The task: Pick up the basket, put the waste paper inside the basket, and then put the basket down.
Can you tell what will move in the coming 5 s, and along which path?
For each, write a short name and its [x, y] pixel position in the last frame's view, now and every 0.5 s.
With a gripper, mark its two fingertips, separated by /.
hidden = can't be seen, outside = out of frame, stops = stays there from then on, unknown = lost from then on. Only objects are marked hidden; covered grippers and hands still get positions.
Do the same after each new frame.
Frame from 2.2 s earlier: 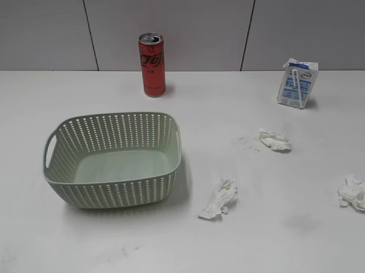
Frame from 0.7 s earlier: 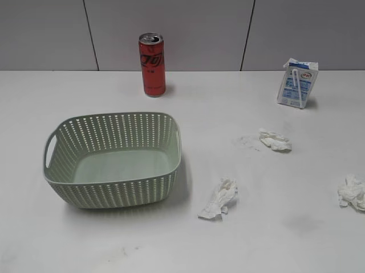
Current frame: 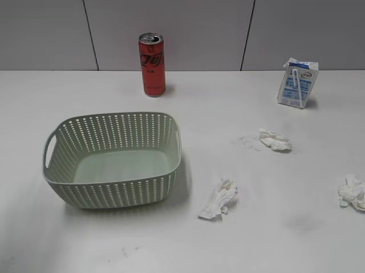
green perforated plastic basket: [112, 160] [112, 160] [112, 160] [111, 160] [110, 159] [109, 159] [108, 159] [106, 158] [105, 158] stops
crumpled white paper ball: [352, 193] [352, 193] [352, 193] [353, 192] [353, 191] [353, 191] [353, 190] [353, 189] stops
left gripper: outside [17, 134]/[36, 132] [39, 165]/[76, 163] [38, 164]/[74, 162] [38, 163]/[71, 162] [38, 163]/[68, 162] [37, 162]/[65, 161] [37, 161]/[62, 161] [36, 160]/[59, 161] [36, 160]/[57, 161] [36, 159]/[54, 160]

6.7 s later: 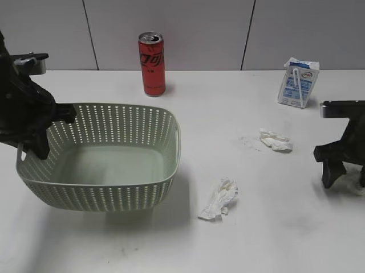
crumpled white paper ball: [354, 183] [345, 183] [286, 149] [132, 83] [139, 167] [139, 173] stops
small crumpled white paper: [275, 140] [275, 140] [275, 140] [275, 140] [275, 140] [275, 141] [275, 142] [270, 135] [271, 119] [197, 76] [96, 112]
right gripper: [326, 188]/[364, 187] [336, 189]/[348, 187] [275, 152]/[285, 151] [113, 87]/[125, 90] [129, 119]/[153, 120] [225, 89]/[260, 81] [253, 139]/[286, 135] [267, 147]/[281, 145] [272, 133]/[279, 131] [207, 93]/[211, 99] [132, 118]/[139, 125]

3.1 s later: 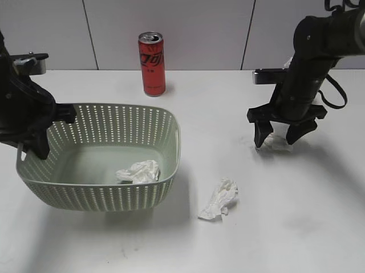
green perforated plastic basket: [99, 156] [99, 156] [99, 156] [100, 156] [96, 158] [85, 163] [81, 163] [82, 163] [83, 163] [88, 160] [97, 155]
crumpled white paper ball: [139, 173] [139, 173] [139, 172] [140, 172] [139, 174] [132, 181] [128, 181] [129, 180] [130, 180] [136, 175] [146, 167]
small crumpled white paper: [275, 142] [269, 134] [271, 117] [177, 80] [92, 122] [73, 184] [67, 191] [68, 191] [69, 190] [77, 188] [88, 183]
long crumpled white paper: [220, 199] [220, 199] [220, 199] [220, 199] [220, 199] [220, 199] [220, 199] [219, 200] [218, 181] [185, 119] [127, 93]
left gripper: [34, 156]/[44, 159] [34, 156]/[44, 159] [35, 156]/[45, 159] [36, 156]/[46, 159] [32, 157]/[42, 160] [20, 160]/[30, 163] [15, 159]/[25, 162] [16, 159]/[26, 163] [17, 159]/[27, 163] [23, 159]/[33, 162] [33, 157]/[43, 160]
right gripper: [258, 147]/[290, 144] [269, 147]/[279, 145] [273, 130]/[279, 128] [188, 99]/[193, 105] [141, 117]/[149, 125] [203, 115]/[209, 122] [215, 191]/[230, 188] [214, 214]/[227, 209] [210, 195]/[220, 197] [178, 130]/[184, 138] [119, 90]/[135, 98]

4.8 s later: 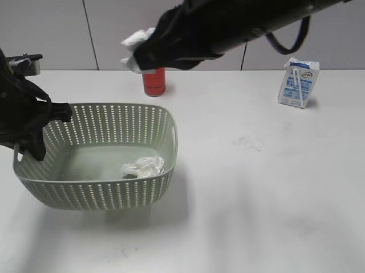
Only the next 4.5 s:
green perforated plastic basket: [95, 156] [101, 153] [121, 149] [141, 144] [145, 144] stops
crumpled white paper ball: [144, 168] [149, 165] [164, 161] [179, 157] [180, 155] stops
long crumpled white paper: [139, 51] [112, 151] [128, 150] [143, 148] [144, 147] stops
left gripper: [31, 158]/[41, 160] [37, 156]/[48, 158] [60, 151]/[70, 153] [81, 146]/[91, 148] [80, 145]/[106, 144] [61, 121]/[101, 117] outside outside outside outside
right gripper: [136, 59]/[142, 69] [100, 134]/[129, 136] [229, 105]/[249, 104] [352, 77]/[364, 74] outside outside outside outside outside outside

